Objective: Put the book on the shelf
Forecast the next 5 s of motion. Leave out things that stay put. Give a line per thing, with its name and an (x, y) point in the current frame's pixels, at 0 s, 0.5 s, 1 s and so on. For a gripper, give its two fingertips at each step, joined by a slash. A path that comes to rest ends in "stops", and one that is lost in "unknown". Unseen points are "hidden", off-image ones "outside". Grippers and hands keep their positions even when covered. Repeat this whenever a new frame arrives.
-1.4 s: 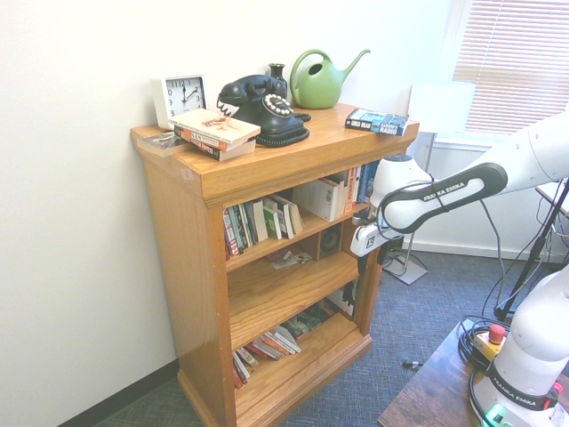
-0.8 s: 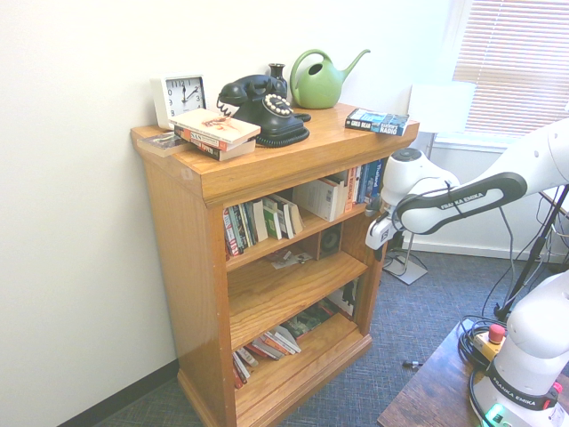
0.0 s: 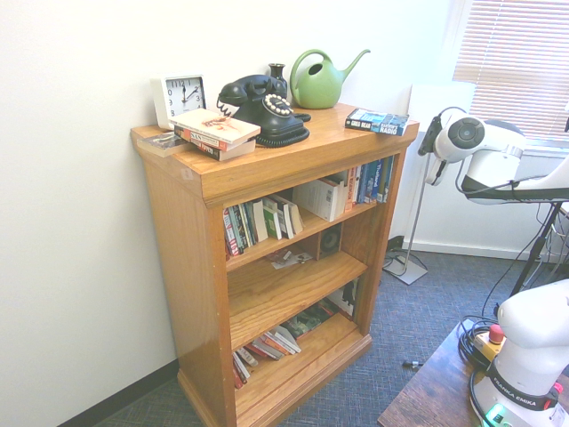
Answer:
blue paperback book: (377, 122) (377, 122) (377, 122) (377, 122) (378, 123) (379, 121) (399, 130) (402, 179) (371, 207) (346, 212) (327, 206)
robot gripper: (426, 167)/(432, 140) (408, 154)/(413, 126) (392, 142)/(396, 114) (389, 137)/(392, 115) (389, 133)/(391, 120) (389, 130)/(391, 119) (406, 136)/(410, 128) (409, 186)/(414, 180) (377, 214)/(383, 208) (350, 218)/(357, 212) (331, 212)/(338, 206)

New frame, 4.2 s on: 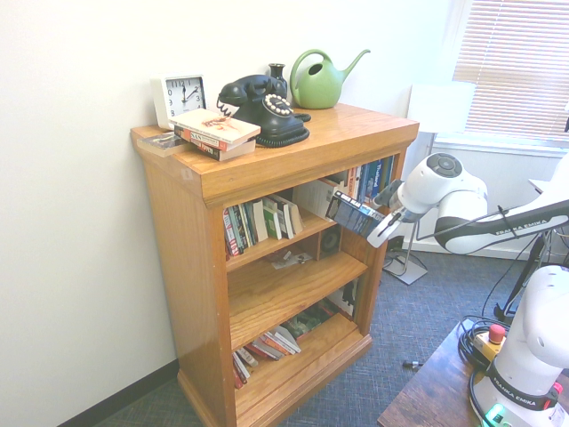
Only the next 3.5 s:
blue paperback book: (357, 215) (338, 210) (320, 204) (311, 203) (305, 203) (298, 203) stops
robot gripper: (362, 222)/(368, 215) (343, 215)/(349, 210) (324, 209)/(330, 204) (315, 208)/(321, 203) (308, 209)/(315, 204) (301, 209)/(308, 204) (296, 211)/(310, 203) (293, 213)/(314, 200)

